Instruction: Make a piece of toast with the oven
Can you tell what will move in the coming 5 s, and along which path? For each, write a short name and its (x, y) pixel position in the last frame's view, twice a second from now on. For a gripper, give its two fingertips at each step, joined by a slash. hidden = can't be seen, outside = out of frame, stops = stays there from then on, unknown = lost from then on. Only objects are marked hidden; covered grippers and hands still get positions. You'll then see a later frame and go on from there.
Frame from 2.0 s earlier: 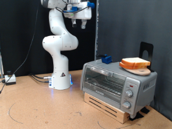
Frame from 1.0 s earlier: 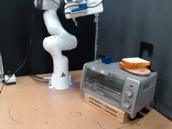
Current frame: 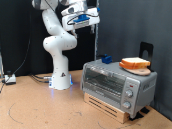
glass oven door with grey handle: (102, 85) (102, 85) (102, 85) (102, 85) (102, 85) (102, 85) (102, 85) (100, 86) (98, 87) (96, 89) (95, 91)
gripper: (78, 38)/(91, 34) (76, 49)/(88, 45) (77, 52)/(88, 45) (75, 60)/(87, 53) (78, 60)/(88, 52) (82, 71)/(92, 63) (84, 76)/(94, 68) (80, 77)/(90, 70) (74, 80)/(86, 73) (70, 85)/(83, 78) (69, 89)/(82, 83)

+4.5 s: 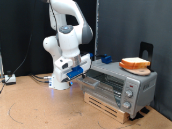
glass oven door with grey handle: (96, 89) (95, 91) (94, 93) (93, 96) (91, 100) (90, 104) (89, 107) stops
gripper: (70, 85)/(83, 78) (69, 89)/(82, 83) (70, 92)/(83, 87) (66, 99)/(80, 94) (62, 106)/(77, 101) (60, 112)/(75, 108) (53, 114)/(69, 111) (46, 109)/(62, 106) (60, 101)/(74, 92) (67, 86)/(78, 75) (73, 80)/(83, 68)

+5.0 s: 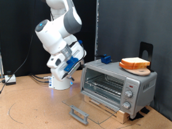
gripper: (73, 80)/(83, 68) (91, 66)/(92, 54) (98, 59)/(94, 49) (108, 47)/(98, 42) (109, 44)/(98, 42) (106, 36)/(97, 35) (101, 35)/(93, 32) (105, 41)/(95, 38) (108, 46)/(99, 42) (106, 54)/(97, 50) (106, 60)/(97, 56)

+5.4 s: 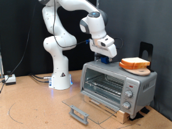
fork with black handle and blue grip block: (106, 59) (106, 59) (106, 59) (106, 58) (105, 53) (103, 51) (101, 51) (97, 51) (86, 54) (81, 56) (85, 55)
gripper: (109, 61)/(100, 58) (111, 61)/(102, 58) (111, 61)/(103, 58) (109, 61)/(104, 59) (109, 56)/(104, 55) (108, 52)/(104, 52) (101, 53)/(99, 52) (98, 53)/(97, 52) (83, 57)/(84, 55) (78, 59)/(79, 58) (84, 56)/(84, 53)

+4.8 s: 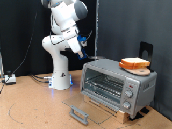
fork with black handle and blue grip block: (84, 54) (86, 55) (88, 57) (92, 58) (96, 59) (100, 60) (102, 60) (104, 60) (107, 62) (113, 61) (117, 59)
gripper: (82, 57)/(82, 55) (85, 57)/(84, 55) (86, 59)/(86, 56) (92, 61)/(91, 59) (98, 61)/(97, 59) (101, 62)/(100, 59) (101, 63)/(100, 60) (103, 62)/(101, 60) (107, 64)/(105, 61) (113, 64)/(111, 61) (118, 61)/(116, 59)

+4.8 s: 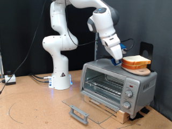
fork with black handle and blue grip block: (117, 60) (118, 58) (117, 56) (111, 56) (98, 56) (87, 57) (77, 59) (61, 61) (57, 62) (59, 73) (67, 82)
slice of white bread: (136, 60) (136, 56) (135, 54) (129, 53) (117, 53) (105, 55) (94, 58) (79, 59) (75, 60) (77, 72) (84, 81)
gripper: (117, 62)/(115, 60) (120, 60)/(117, 58) (116, 57)/(114, 56) (112, 58)/(110, 56) (97, 58)/(96, 56) (89, 58)/(87, 57) (75, 62)/(73, 60) (60, 63)/(59, 61) (56, 64)/(55, 62) (57, 75)/(55, 73) (66, 85)/(63, 83)

